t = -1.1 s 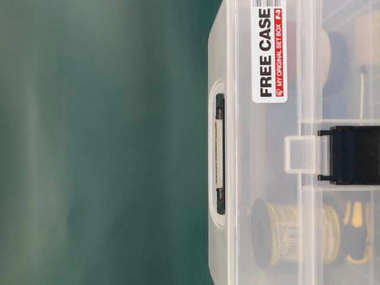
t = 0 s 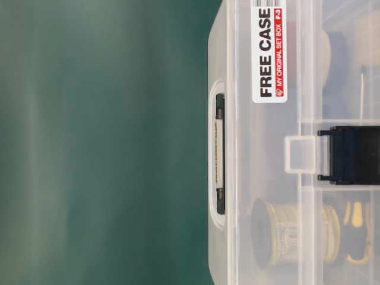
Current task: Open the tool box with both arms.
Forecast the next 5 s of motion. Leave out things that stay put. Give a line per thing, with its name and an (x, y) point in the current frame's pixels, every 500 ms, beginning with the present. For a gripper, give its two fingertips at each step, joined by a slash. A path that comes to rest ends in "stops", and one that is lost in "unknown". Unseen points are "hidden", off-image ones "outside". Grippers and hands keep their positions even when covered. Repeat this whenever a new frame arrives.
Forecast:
translucent plastic toolbox lid: (249, 153) (249, 153) (249, 152) (244, 151) (222, 150) (201, 153) (189, 152) (188, 152) (188, 151) (187, 151) (191, 151)
left gripper: outside outside outside outside outside outside outside outside outside (166, 277)/(160, 277) (177, 270)/(170, 270)
right gripper: outside outside (221, 2)/(219, 3) (217, 1)/(214, 2) outside outside (158, 1)/(152, 2) (162, 9)/(156, 10) (167, 18)/(161, 18) (171, 26)/(165, 26) (182, 32)/(176, 32)

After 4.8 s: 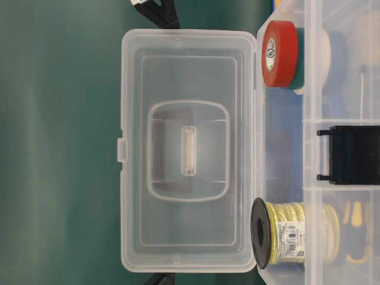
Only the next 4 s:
translucent plastic toolbox lid: (188, 151) (196, 151) (207, 151) stops
left gripper: (173, 273)/(166, 273) (182, 269)/(176, 268) (192, 273)/(186, 271) outside outside outside outside outside outside
right gripper: (178, 29)/(172, 29) (186, 33)/(180, 34) (190, 28)/(184, 31) (188, 9)/(182, 12) (204, 6)/(189, 13) (222, 4)/(211, 10) outside outside outside

